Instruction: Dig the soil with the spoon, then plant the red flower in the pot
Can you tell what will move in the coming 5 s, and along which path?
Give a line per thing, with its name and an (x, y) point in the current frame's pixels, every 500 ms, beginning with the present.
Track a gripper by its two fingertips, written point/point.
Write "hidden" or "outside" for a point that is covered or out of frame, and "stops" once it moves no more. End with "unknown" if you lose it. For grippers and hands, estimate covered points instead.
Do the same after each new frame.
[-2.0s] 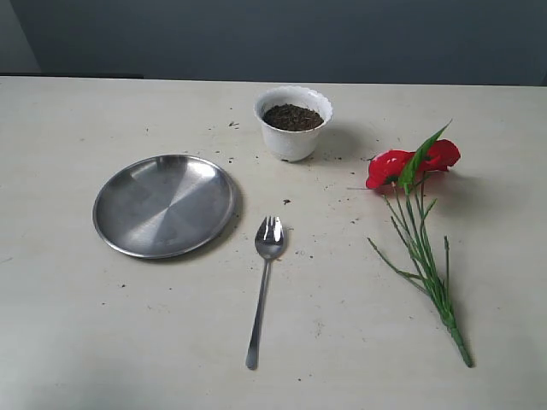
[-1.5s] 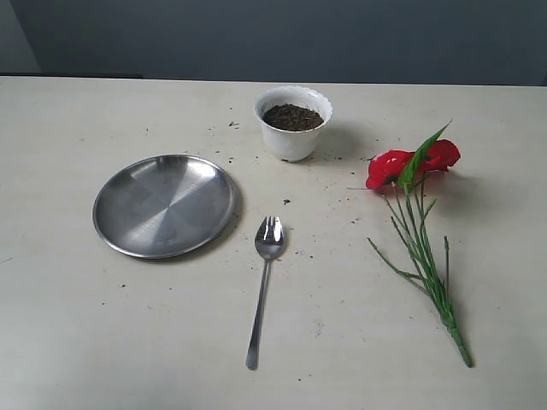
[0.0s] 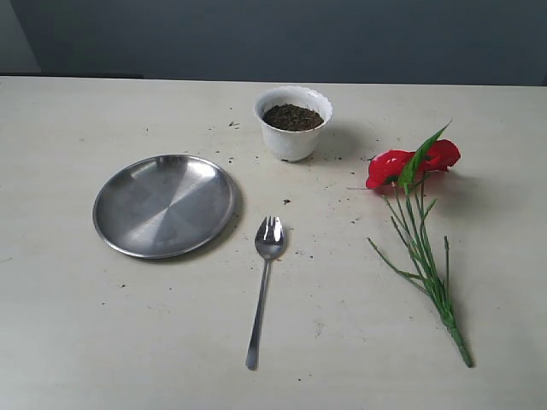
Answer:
black robot gripper: outside outside outside outside outside (175, 150)/(180, 152) (205, 184)/(210, 186) (221, 220)/(226, 222) (216, 242)/(222, 243) (229, 261)/(235, 263) (262, 285)/(268, 286)

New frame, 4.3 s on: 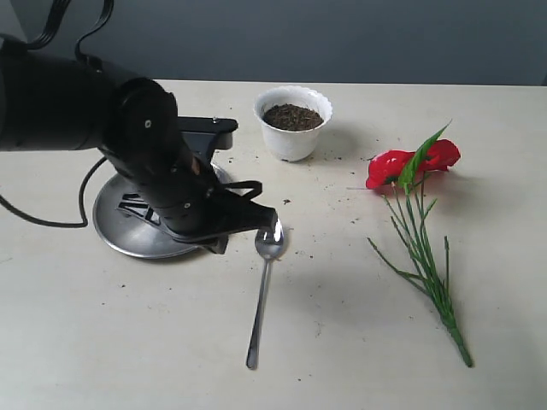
black robot gripper: (216, 252)/(222, 254) (249, 276)/(255, 277) (262, 278)/(274, 279) (256, 275)/(274, 279) (252, 278)/(271, 283) (254, 281)/(273, 286) (256, 285)/(275, 291) (253, 285)/(273, 290) (253, 287)/(272, 291) (247, 293)/(265, 298) (255, 293)/(272, 296)

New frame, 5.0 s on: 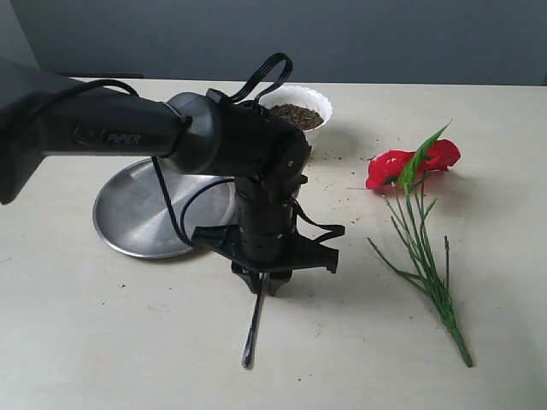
metal spork spoon: (261, 289) (261, 289) (261, 289) (261, 289) (260, 288) (259, 287) (299, 252) (368, 211) (404, 158) (416, 128) (417, 117)
black robot gripper: (255, 293)/(272, 296) (255, 291)/(272, 295) (255, 290)/(270, 293) (255, 290)/(268, 293) (255, 290)/(266, 292) (255, 289)/(263, 291) (297, 256)/(304, 257) (366, 214)/(373, 214) (402, 163)/(409, 161) (414, 134)/(421, 131) (416, 124)/(423, 121)

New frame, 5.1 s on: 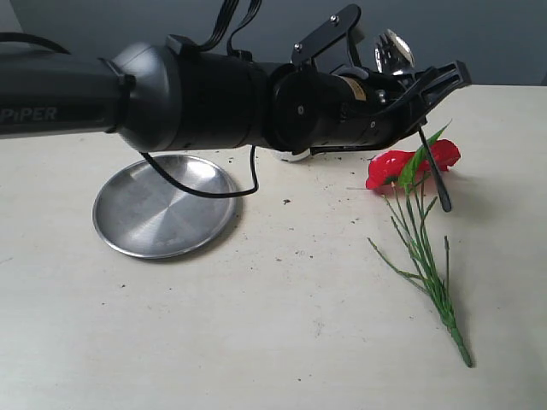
metal spork spoon: (416, 117) (415, 125) (411, 89) hidden hidden hidden hidden hidden hidden hidden hidden
black robot gripper: (415, 124)/(422, 121) (415, 132)/(421, 129) (410, 93)/(416, 88) outside outside outside (311, 0)/(317, 0) (301, 0)/(307, 0) (305, 0)/(311, 0) (297, 0)/(303, 0) (281, 5)/(287, 5)

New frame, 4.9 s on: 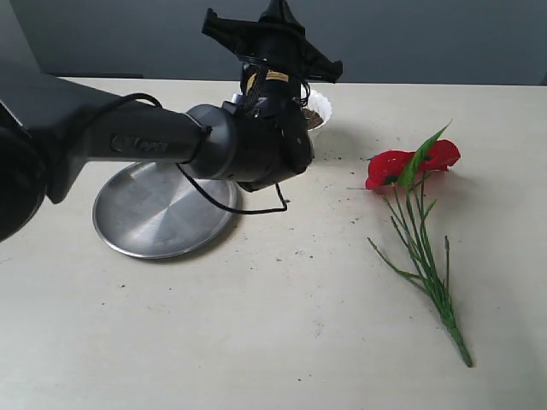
metal spork spoon: hidden (302, 36) (291, 32) (297, 37) (301, 43) (302, 50) (299, 50) (298, 52) (298, 54) (295, 64) (295, 72)
black robot gripper: (276, 0)/(282, 0) (300, 24)/(307, 25) (289, 16)/(296, 17) (294, 22)/(301, 22) (298, 30)/(305, 30) (299, 36)/(306, 36) (295, 37)/(302, 37) (295, 39)/(302, 39) (294, 41)/(301, 41) (292, 53)/(299, 53) (291, 63)/(298, 63)

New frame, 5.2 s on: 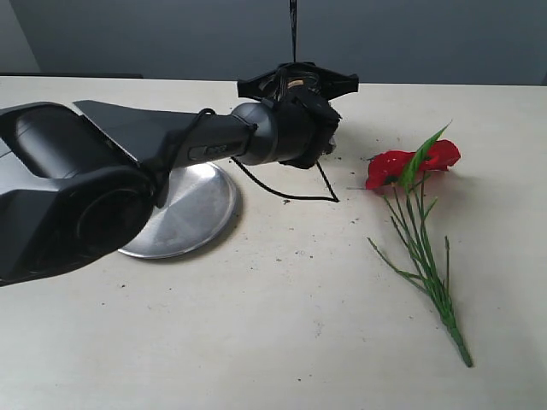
metal spork spoon: (295, 73) (302, 61) (295, 50) (291, 54) (291, 61) (296, 68) (295, 68) (296, 50) (289, 36) (289, 38) (288, 50)
black robot gripper: (291, 64)/(298, 64) (299, 51)/(305, 51) (292, 37)/(299, 37) (288, 42)/(295, 42) (287, 50)/(294, 50) (292, 59)/(299, 59) (291, 61)/(298, 61) (292, 39)/(299, 38) (285, 20)/(292, 20) (285, 23)/(292, 23) (285, 37)/(291, 37)

